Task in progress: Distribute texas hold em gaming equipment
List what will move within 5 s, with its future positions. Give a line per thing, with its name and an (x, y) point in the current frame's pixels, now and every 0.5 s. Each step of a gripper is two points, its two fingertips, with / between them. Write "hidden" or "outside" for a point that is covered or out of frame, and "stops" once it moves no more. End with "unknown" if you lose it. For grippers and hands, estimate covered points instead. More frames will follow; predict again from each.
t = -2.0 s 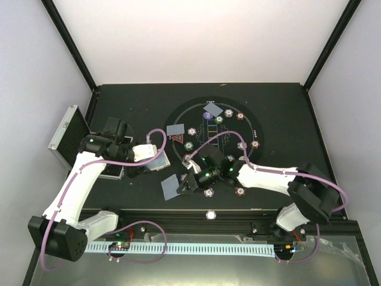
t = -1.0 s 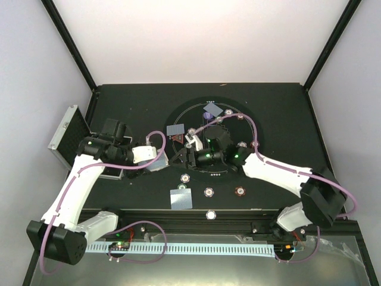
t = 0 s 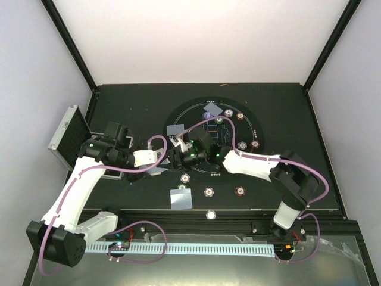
blue-backed playing card: (157, 165) (157, 165) (157, 166) (157, 166) (157, 166) (157, 166) (158, 166) (162, 167) (166, 166) (170, 166) (176, 166)
robot's right gripper: (157, 165)/(165, 168) (160, 164)/(167, 167) (150, 167)/(158, 170) (159, 164)/(165, 166) (164, 165)/(169, 166) (163, 164)/(171, 166) (155, 166)/(164, 167) (159, 166)/(165, 167) (164, 165)/(169, 166) (168, 166)/(173, 166) (177, 164)/(179, 164)

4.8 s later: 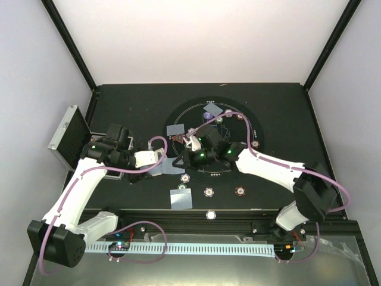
blue-backed playing card: (173, 166) (188, 165) (217, 162) (221, 166) (221, 171) stops
blue-backed playing card: (155, 165) (155, 165) (155, 165) (155, 165) (155, 165) (156, 165) (156, 165) (156, 165) (158, 165) (163, 164) (169, 164)
robot's right gripper: (174, 164)/(176, 165) (191, 160)/(192, 161) (223, 158)/(223, 158) (224, 161)/(224, 161) (227, 168)/(235, 171) (195, 157)/(209, 160) (158, 162)/(170, 164) (147, 166)/(159, 168) (152, 165)/(162, 167) (160, 162)/(169, 164) (165, 161)/(175, 163)

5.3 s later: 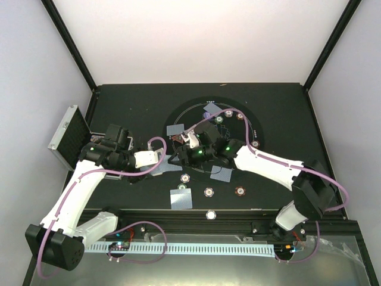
blue-backed playing card: (171, 163) (176, 160) (190, 157) (195, 160) (196, 162) (196, 162) (196, 163) (196, 164) (195, 167) (194, 169) (188, 153)
robot's right gripper: (169, 161)/(177, 162) (178, 156)/(180, 156) (191, 131)/(192, 132) (184, 128)/(189, 130) (198, 142)/(209, 143) (194, 146)/(202, 146) (195, 152)/(201, 152) (197, 156)/(200, 156) (199, 159)/(200, 159) (200, 161)/(200, 161) (196, 148)/(196, 148)

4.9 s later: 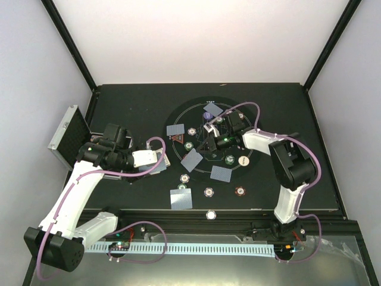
blue-backed playing card: (192, 160) (179, 133) (178, 128) stops
robot's right gripper: (197, 151)/(197, 151) (186, 124)/(186, 124) (183, 115)/(183, 115) (184, 117)/(193, 122) (189, 121)/(206, 126) (206, 126)/(224, 132) (184, 147)/(200, 152) (161, 166)/(175, 169) (150, 169)/(162, 173) (150, 169)/(160, 172) (155, 167)/(165, 170)

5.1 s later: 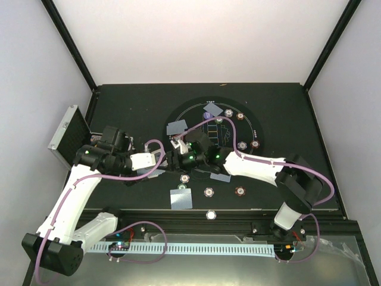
blue-backed playing card: (154, 167) (154, 167) (152, 166) (155, 166) (157, 165) (159, 164) (160, 164) (160, 163) (167, 158) (173, 152) (184, 139)
robot's right gripper: (157, 166)/(167, 169) (158, 167)/(169, 169) (150, 168)/(161, 170) (157, 166)/(165, 168) (162, 166)/(169, 168) (166, 164)/(170, 166) (169, 165)/(171, 166) (171, 165)/(171, 165) (173, 164)/(173, 164) (180, 156)/(180, 156) (189, 148)/(189, 148)

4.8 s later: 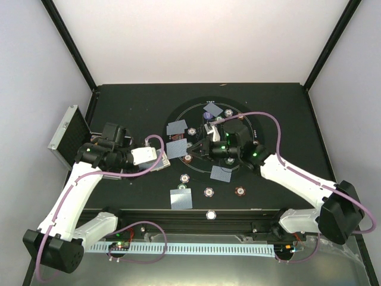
blue-backed playing card: (177, 148) (197, 121) (214, 100) (214, 110) stops
blue-backed playing card: (151, 162) (151, 162) (151, 161) (152, 161) (151, 162) (151, 163) (153, 164) (154, 165) (157, 166) (163, 165) (170, 164)
robot's right gripper: (187, 151)/(187, 151) (204, 128)/(204, 128) (221, 103)/(221, 103) (221, 102)/(226, 108) (200, 120)/(212, 127) (164, 169)/(176, 170) (150, 168)/(162, 171) (150, 165)/(159, 169) (157, 165)/(163, 167) (164, 164)/(165, 165) (171, 163)/(172, 163)

